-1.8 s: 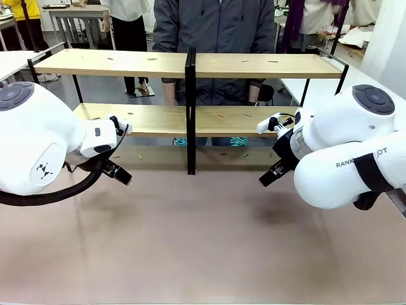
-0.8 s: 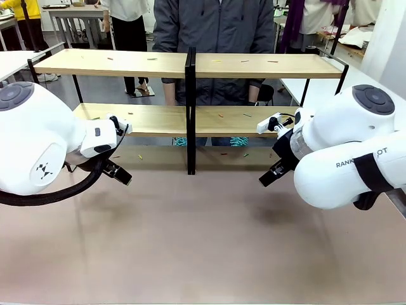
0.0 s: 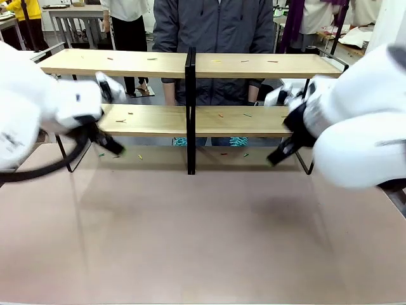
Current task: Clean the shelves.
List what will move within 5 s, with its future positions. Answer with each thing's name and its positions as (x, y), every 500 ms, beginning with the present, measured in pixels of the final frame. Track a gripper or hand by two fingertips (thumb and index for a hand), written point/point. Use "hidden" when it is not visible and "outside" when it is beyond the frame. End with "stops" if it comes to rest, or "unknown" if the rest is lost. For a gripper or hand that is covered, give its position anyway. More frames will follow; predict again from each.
turquoise microfiber duster: (180, 137) (198, 131) (216, 125) (216, 45) (203, 2) hidden (174, 1) (149, 5) (149, 13) (149, 17) (150, 18)
left gripper: (124, 151)/(122, 154) (97, 108)/(95, 110) (71, 64)/(69, 67) (65, 49)/(63, 52) (75, 60)/(72, 62) (74, 61)/(72, 63) (75, 61)/(72, 63) (75, 61)/(72, 63) (75, 61)/(72, 63) (75, 61)/(72, 63) (68, 44)/(70, 54)
right gripper: (268, 161)/(270, 165) (284, 126)/(286, 130) (300, 91)/(303, 95) (300, 92)/(302, 95) (301, 93)/(303, 96) (301, 94)/(303, 97) (297, 86)/(300, 89) (284, 79)/(286, 83) (280, 71)/(283, 75) (277, 68)/(280, 71) (277, 68)/(279, 72)
hand on the left: (177, 124)/(174, 130) (186, 112)/(183, 118) (194, 99)/(192, 106) (211, 39)/(211, 44) (207, 0)/(214, 3) outside (169, 2)/(179, 1) (166, 13)/(181, 5) (165, 21)/(181, 8) (164, 25)/(181, 10) (164, 26)/(182, 10)

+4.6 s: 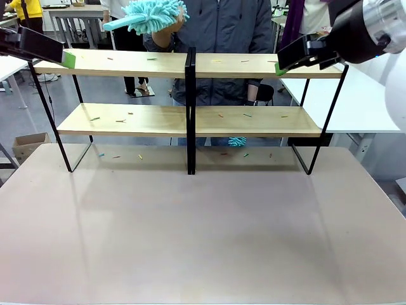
turquoise microfiber duster: (149, 17) (150, 18) (150, 18) (151, 18) (150, 19) (147, 19) (143, 20) (141, 19) (135, 14) (18, 5) hidden
turquoise microfiber duster: (240, 137) (240, 137) (240, 137) (240, 137) (240, 137) (240, 137) (240, 137) (240, 137) (246, 137) (253, 137) (258, 137)
left gripper: (75, 61)/(72, 63) (66, 40)/(70, 52) (57, 18)/(68, 40) (53, 2)/(68, 33) (72, 4)/(84, 44) (113, 7)/(115, 49) (117, 4)/(119, 44) (120, 16)/(121, 34) (118, 15)/(119, 25) outside outside
hand on the left: (164, 25)/(181, 10) (164, 26)/(182, 10) (165, 26)/(183, 10) (166, 27)/(183, 11) (165, 27)/(183, 10) (165, 27)/(182, 11) (163, 27)/(179, 11) (163, 27)/(177, 11) (162, 26)/(185, 21) (187, 102)/(182, 111) (180, 139)/(177, 144)
hand on the right: (245, 124)/(247, 131) (245, 124)/(247, 131) (245, 124)/(247, 131) (245, 124)/(247, 131) (245, 124)/(247, 131) (245, 124)/(247, 131) (245, 124)/(247, 131) (245, 124)/(248, 131) (252, 125)/(255, 132) (259, 128)/(262, 135) (260, 133)/(264, 141)

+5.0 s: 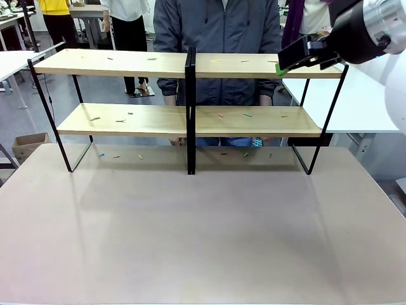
turquoise microfiber duster: hidden hidden hidden hidden hidden (74, 191) (95, 193) (77, 207) (54, 215) (50, 208) (70, 199)
turquoise microfiber duster: (258, 137) (256, 135) (255, 133) (254, 130) (228, 106) (208, 89) (226, 95) (258, 98) (283, 101) (296, 100) (286, 104)
small orange scrap: (221, 116) (221, 116) (221, 116) (221, 116) (221, 116) (221, 116) hidden hidden hidden hidden (327, 162)
small teal scrap: (247, 115) (247, 115) (247, 115) (247, 115) (247, 115) (247, 115) (247, 115) hidden hidden hidden (329, 152)
hand on the left: (180, 139)/(177, 144) (191, 127)/(188, 133) (203, 116)/(199, 122) (214, 105)/(209, 111) (216, 76)/(212, 83) (219, 53)/(215, 60) (233, 56)/(228, 63) (250, 63)/(249, 77) (264, 68)/(266, 87) (271, 76)/(270, 87) (260, 90)/(256, 95)
hand on the right: (260, 133)/(264, 141) (255, 126)/(258, 134) (251, 119)/(253, 127) (246, 112)/(247, 120) (254, 116)/(256, 124) (260, 119)/(263, 127) (263, 121)/(266, 128) (266, 122)/(269, 129) (268, 122)/(271, 130) (268, 122)/(270, 130) (264, 123)/(267, 131)

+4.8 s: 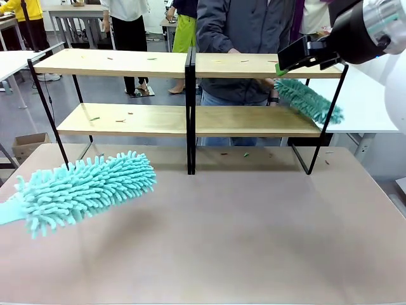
turquoise microfiber duster: (58, 200) (87, 197) (115, 195) (147, 194) (186, 196) (197, 190) (199, 181) (201, 174) (203, 171) (207, 168) (223, 166)
turquoise microfiber duster: (303, 98) (260, 113) (218, 127) (183, 138) (180, 136) (180, 136) (182, 116) (195, 69) (210, 25) (220, 36) (256, 39)
left gripper: outside outside outside (122, 214)/(117, 219) (169, 216)/(166, 218) (183, 210)/(179, 211) (189, 202)/(185, 203) (195, 195)/(191, 197) (199, 193)/(195, 194) (204, 190)/(200, 191) (221, 187)/(216, 188)
hand on the left: (273, 82)/(270, 87) (239, 101)/(237, 107) (205, 121)/(203, 127) (178, 136)/(176, 143) (176, 136)/(173, 143) (176, 129)/(173, 136) (176, 105)/(173, 111) (181, 62)/(178, 70) (194, 19)/(191, 30) (213, 12)/(208, 29) (244, 17)/(239, 34)
hand on the right: (266, 122)/(269, 130) (261, 126)/(263, 133) (255, 129)/(257, 136) (251, 133)/(253, 140) (252, 137)/(255, 144) (250, 132)/(252, 139) (252, 126)/(254, 133) (253, 121)/(255, 129) (255, 120)/(257, 129) (258, 121)/(260, 129) (261, 121)/(263, 129)

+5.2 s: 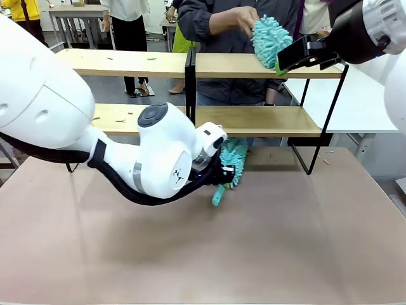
turquoise microfiber duster: (232, 165) (252, 174) (266, 181) (262, 180) (259, 200) (248, 223) (237, 197) (206, 165) (142, 134) (133, 144) (138, 150)
turquoise microfiber duster: (270, 40) (287, 45) (306, 47) (319, 37) (266, 58) (214, 130) hidden hidden (159, 109) (162, 116) hidden
small green scrap: (247, 154) hidden hidden hidden hidden hidden hidden (308, 264) stops
small yellow scrap: hidden hidden hidden (294, 177) (294, 177) hidden hidden (302, 262) stops
left gripper: (229, 186)/(225, 187) (243, 195)/(240, 195) (253, 202)/(250, 201) (245, 202)/(242, 200) (234, 218)/(232, 215) (204, 234)/(204, 230) (190, 216)/(187, 213) (163, 193)/(160, 191) (107, 165)/(103, 167) (84, 176)/(80, 179) (84, 183)/(80, 187)
hand on the left: (258, 18)/(252, 36) (274, 22)/(269, 39) (290, 24)/(285, 41) (290, 24)/(286, 38) (241, 53)/(237, 63) (203, 107)/(199, 116) (186, 124)/(183, 131) (172, 133)/(169, 140) (162, 100)/(155, 107) (161, 94)/(154, 99) (161, 102)/(154, 105)
hand on the right: (262, 121)/(264, 129) (267, 122)/(268, 130) (270, 123)/(272, 131) (271, 122)/(273, 130) (266, 124)/(268, 132) (261, 131)/(262, 139) (256, 135)/(259, 142) (252, 138)/(255, 144) (246, 127)/(248, 134) (244, 115)/(246, 123) (244, 111)/(246, 120)

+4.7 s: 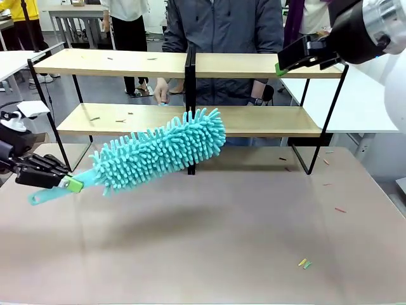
turquoise microfiber duster: (135, 156) (139, 146) (143, 136) (187, 191) (219, 224) (231, 219) (233, 193) (231, 176) (229, 168) (243, 167) (254, 169)
turquoise microfiber duster: (164, 121) hidden hidden (164, 133) (173, 132) hidden hidden hidden hidden (167, 66) (169, 21)
left gripper: (82, 187)/(78, 190) (86, 181)/(82, 184) (90, 176)/(86, 179) (123, 212)/(118, 215) (158, 231)/(155, 230) (186, 231)/(183, 229) (204, 209)/(201, 209) (213, 194)/(210, 194) (219, 186)/(216, 186) (234, 184)/(230, 185) (242, 189)/(239, 189)
hand on the left: (165, 102)/(159, 104) (158, 102)/(151, 105) (152, 103)/(143, 106) (165, 109)/(156, 112) (174, 111)/(167, 115) (176, 133)/(173, 139) (176, 137)/(173, 143) (174, 124)/(170, 130) (173, 104)/(167, 109) (158, 52)/(154, 59) (150, 17)/(151, 29)
hand on the right: (245, 112)/(246, 120) (244, 111)/(245, 119) (243, 110)/(245, 119) (241, 109)/(242, 118) (240, 109)/(241, 118) (245, 129)/(246, 137) (247, 137)/(250, 143) (249, 132)/(251, 139) (251, 121)/(252, 129) stops

